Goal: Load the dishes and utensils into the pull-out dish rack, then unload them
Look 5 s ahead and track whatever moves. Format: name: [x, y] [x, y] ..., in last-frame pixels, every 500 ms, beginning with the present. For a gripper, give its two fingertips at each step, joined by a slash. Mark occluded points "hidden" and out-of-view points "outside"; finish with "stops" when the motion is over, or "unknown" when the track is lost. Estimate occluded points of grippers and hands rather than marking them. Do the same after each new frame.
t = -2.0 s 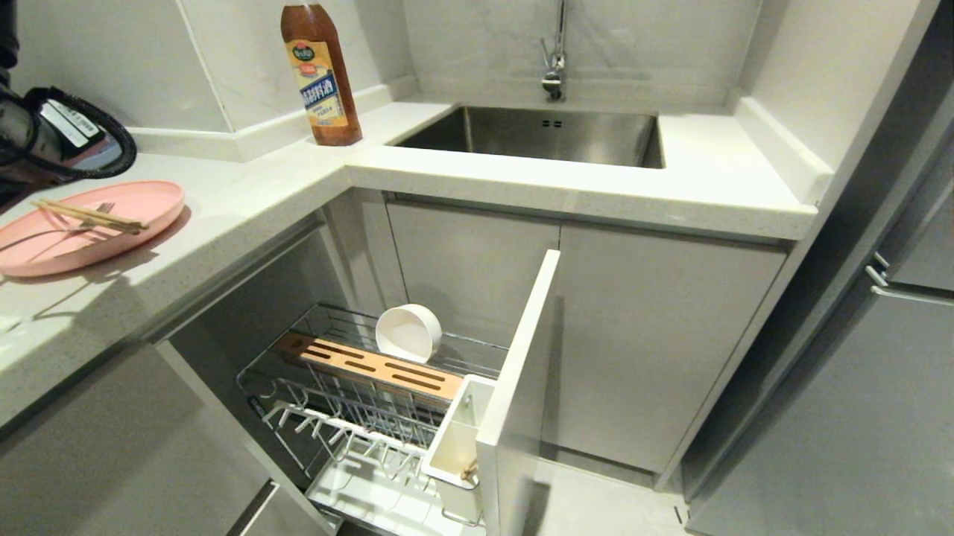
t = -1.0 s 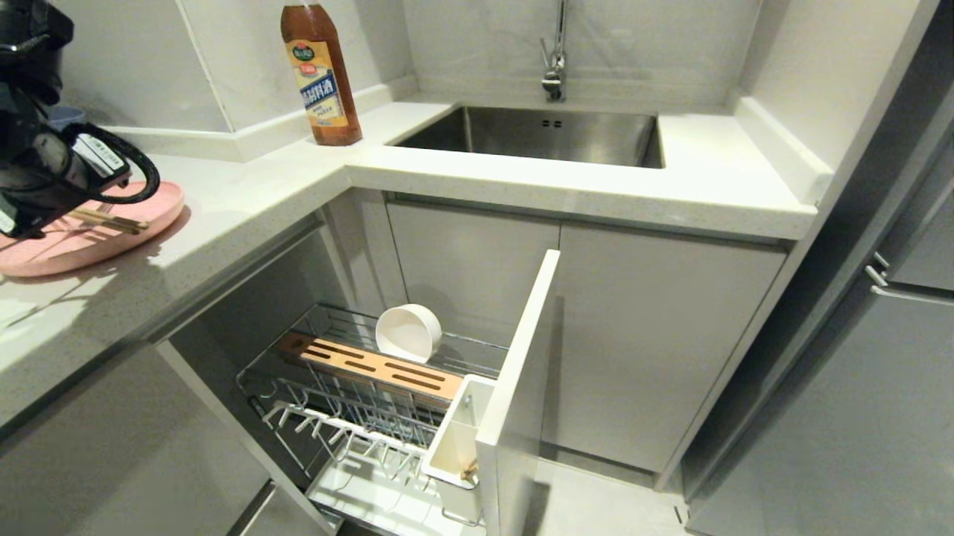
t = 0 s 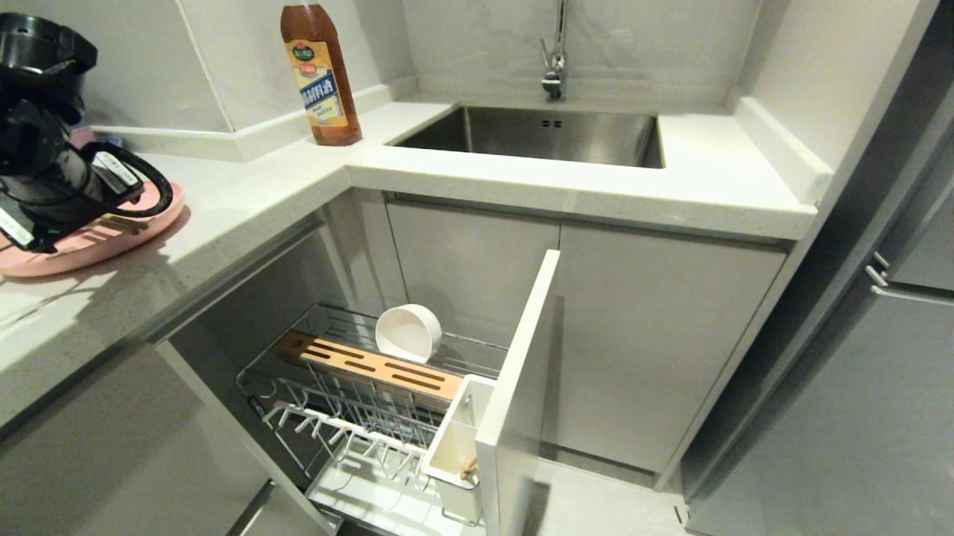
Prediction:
wooden chopsticks: [89, 216] [85, 214] [81, 212] [43, 182] [17, 150] [60, 201] [121, 346] [202, 439] [314, 430] [370, 427] [385, 427]
robot's left gripper: [37, 242]/[123, 199] [79, 217]/[81, 216] [74, 213]/[76, 212] [17, 177]/[19, 176] [1, 131]/[3, 129] [75, 157]/[77, 155] [156, 350]/[157, 348] [256, 427]/[259, 425] [357, 416]/[359, 415] [390, 432]/[392, 431] [403, 427]/[404, 426]

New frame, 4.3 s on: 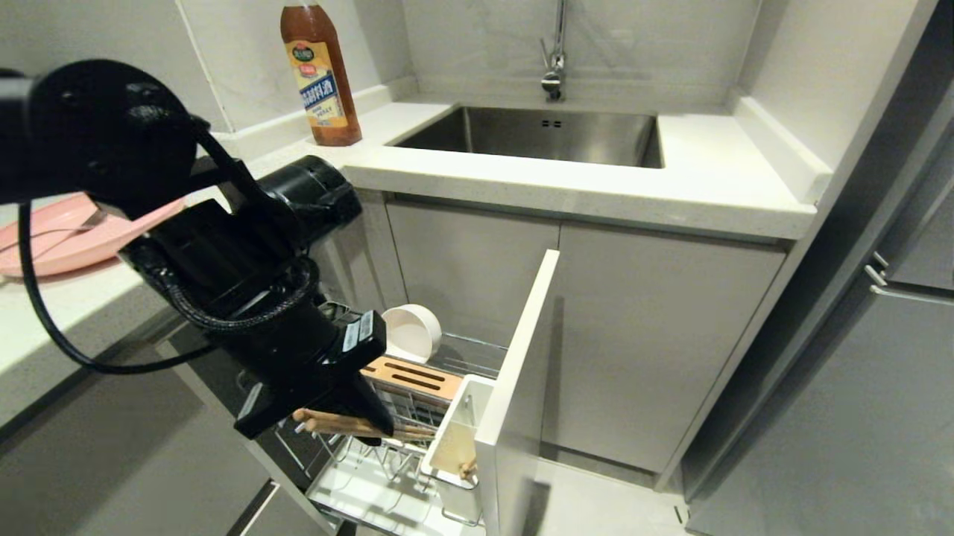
wooden chopsticks: [365, 427] [380, 427] [394, 427] [408, 429] [418, 433] [425, 437] [431, 441] [433, 445] [436, 451] stops
robot's left gripper: [382, 427]/[384, 425] [402, 431]/[403, 429] [410, 425]/[412, 424] [413, 430]/[414, 429] [423, 435]/[424, 434] [428, 440]/[429, 439] [434, 441]/[436, 440] [436, 445]/[437, 444] [437, 447]/[439, 446] [420, 457]/[456, 432] [401, 449]/[458, 409]

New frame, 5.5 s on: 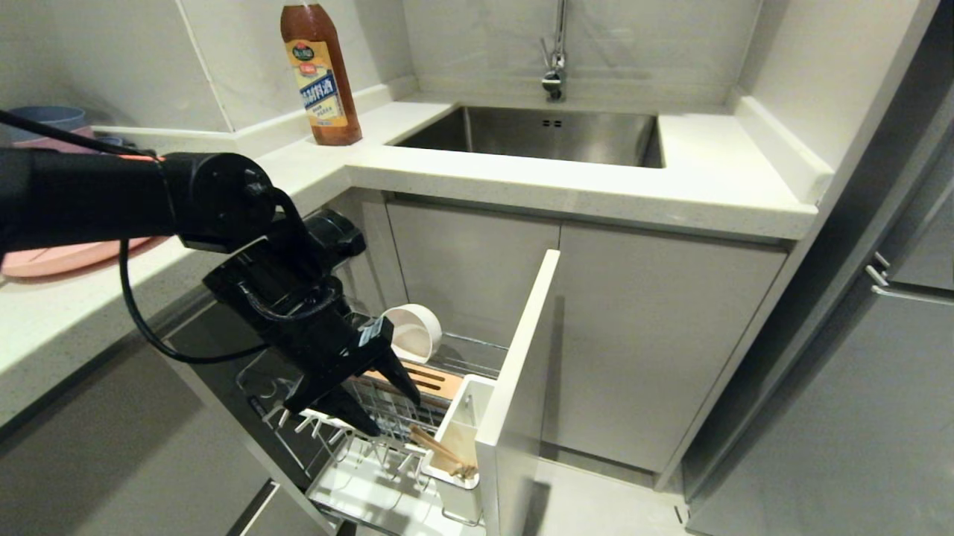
robot's left gripper: [377, 424]/[412, 398] [313, 406]/[315, 405] [120, 368]/[122, 367] outside outside outside outside outside outside outside outside

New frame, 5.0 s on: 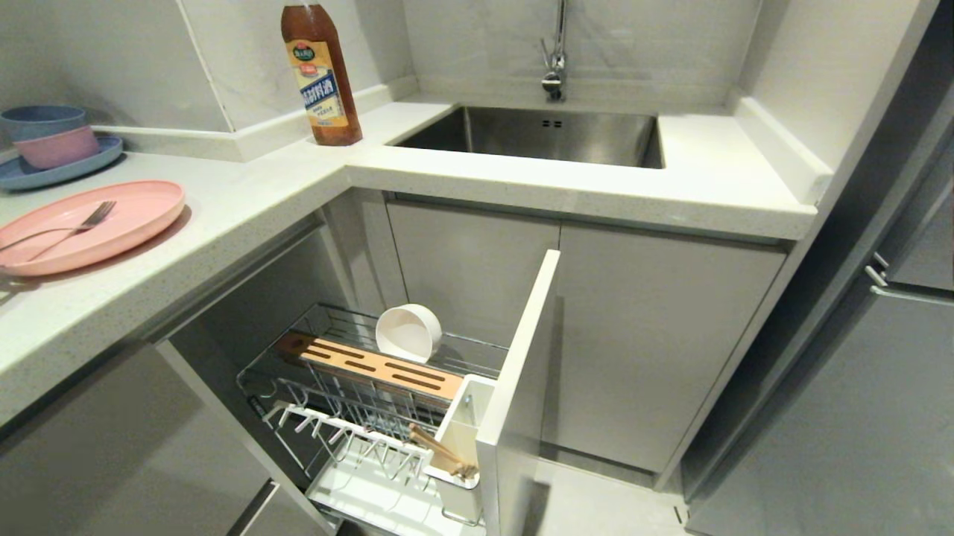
metal fork: [54, 232] [54, 232] [54, 232] [54, 232] [54, 232] [51, 229] [54, 231] [68, 228] [62, 208] [76, 186] [137, 265]
robot's left gripper: outside outside/[12, 241] outside/[34, 244] outside/[47, 247] outside/[50, 250] outside/[52, 252] outside/[42, 251] [21, 248]/[24, 248] [12, 229]/[15, 229] [22, 171]/[25, 169] [101, 279]/[103, 277]

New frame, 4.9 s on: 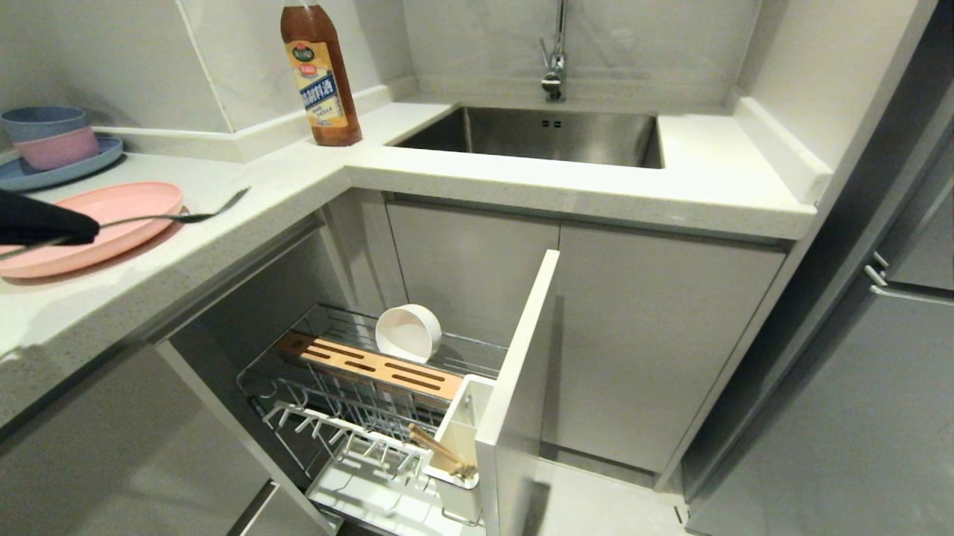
metal fork: [124, 222] [173, 384] [252, 375] [345, 359] [393, 366] [415, 376] [432, 386] [441, 392] [446, 397] [451, 402] [454, 405]
robot's left gripper: [87, 231]/[89, 228] [142, 392]/[144, 390] [247, 373]/[249, 372] [345, 356]/[347, 356] [393, 359]/[395, 359] [420, 374]/[423, 374] [429, 386]/[431, 386] [438, 388]/[441, 388] [445, 390]/[447, 390] [448, 393]/[450, 393] [454, 394]/[456, 395]

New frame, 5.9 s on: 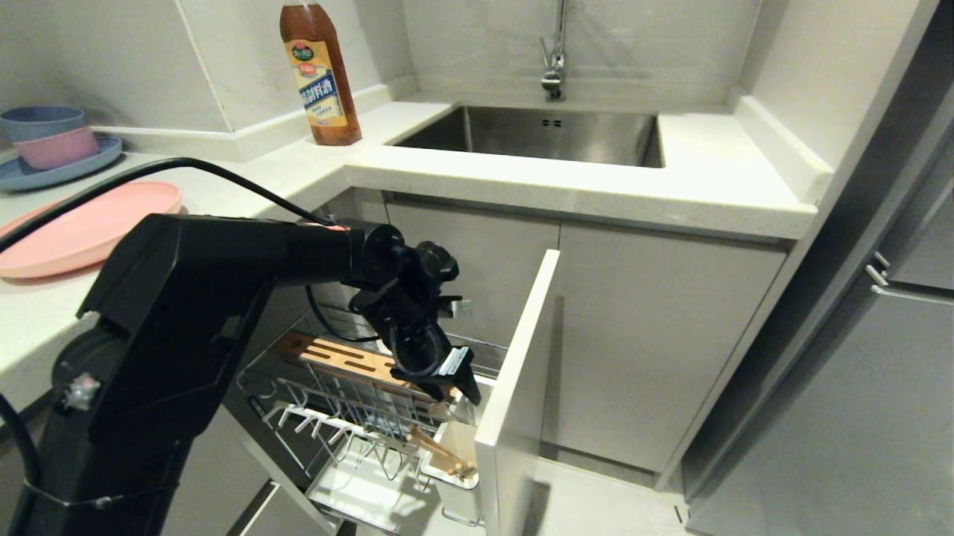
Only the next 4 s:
robot's left gripper: [439, 393]/[473, 398] [419, 366]/[469, 373] [384, 329]/[403, 331] [257, 263]/[259, 263] [110, 167]/[112, 167] [116, 155]/[134, 154] [110, 177]/[187, 176] [104, 187]/[198, 182] [110, 203]/[207, 193]

